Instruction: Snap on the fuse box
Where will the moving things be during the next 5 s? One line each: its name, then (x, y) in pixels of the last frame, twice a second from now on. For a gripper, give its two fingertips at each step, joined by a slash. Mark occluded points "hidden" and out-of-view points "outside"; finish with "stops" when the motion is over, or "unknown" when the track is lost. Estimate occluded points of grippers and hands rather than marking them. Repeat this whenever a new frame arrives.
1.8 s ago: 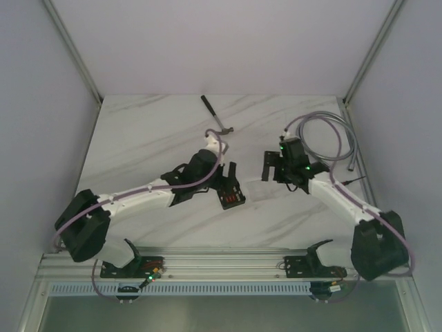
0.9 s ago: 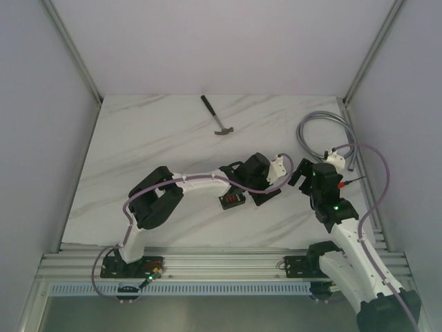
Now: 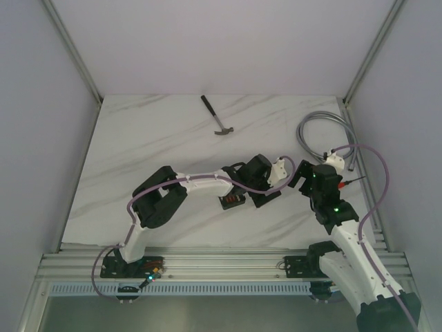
clear plastic fuse box cover: (261, 191) (261, 187) (256, 183) (236, 184) (232, 190) (231, 191) stops
robot's left gripper: (257, 182)/(267, 201) (256, 181)/(266, 200) (256, 167)/(267, 188) (231, 179)/(242, 198) (228, 182)/(238, 200) (228, 185)/(238, 203) (228, 186)/(237, 204) (228, 185)/(237, 203) (228, 182)/(238, 201) (218, 170)/(235, 184) (208, 187)/(226, 189)
robot's right gripper: (294, 176)/(316, 185) (293, 176)/(316, 185) (292, 176)/(314, 185) (281, 178)/(303, 184) (277, 180)/(298, 185) (275, 180)/(296, 185) (274, 181)/(294, 185) (272, 180)/(292, 184) (269, 181)/(288, 185) (255, 186)/(273, 187) (239, 182)/(253, 181)

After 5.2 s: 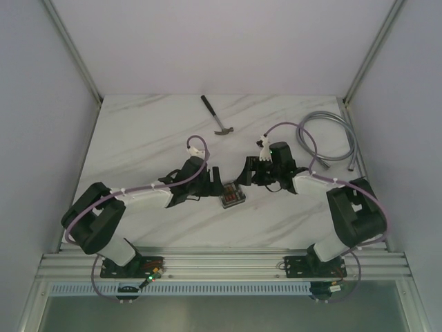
robot's left gripper: (207, 189)/(223, 189) (211, 184)/(224, 183) (210, 186)/(223, 185) (216, 195)/(225, 193) (220, 195)/(225, 194) (222, 193)/(227, 191) (223, 193)/(228, 191) (222, 195)/(231, 192) (218, 197)/(229, 194) (223, 196)/(230, 194) (219, 196)/(229, 193)
robot's right gripper: (237, 181)/(250, 180) (236, 181)/(243, 180) (236, 178)/(245, 177) (237, 186)/(243, 185) (238, 182)/(241, 182) (239, 184)/(242, 184) (239, 183)/(242, 183) (239, 180)/(242, 179) (238, 180)/(246, 179) (237, 191)/(247, 191) (238, 184)/(250, 183)

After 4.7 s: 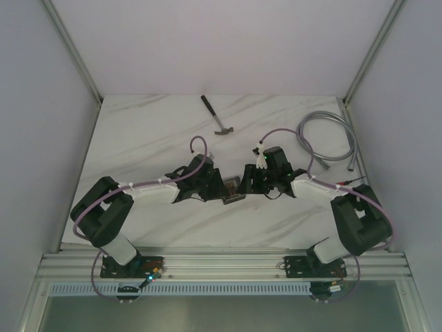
robot's left gripper: (221, 197)/(229, 195) (219, 196)/(228, 193) (220, 196)/(227, 194) (219, 198)/(226, 196) (220, 198)/(225, 196) (218, 199)/(224, 198) (216, 200)/(222, 199) (209, 196)/(218, 193) (212, 188)/(220, 186) (215, 190)/(219, 188) (197, 184)/(213, 179)
robot's right gripper: (237, 191)/(248, 191) (235, 185)/(249, 183) (233, 188)/(243, 186) (233, 189)/(243, 188) (235, 192)/(243, 191) (238, 199)/(243, 198) (237, 200)/(240, 200) (237, 195)/(243, 195) (233, 185)/(239, 185) (233, 186)/(237, 186) (247, 173)/(259, 173)

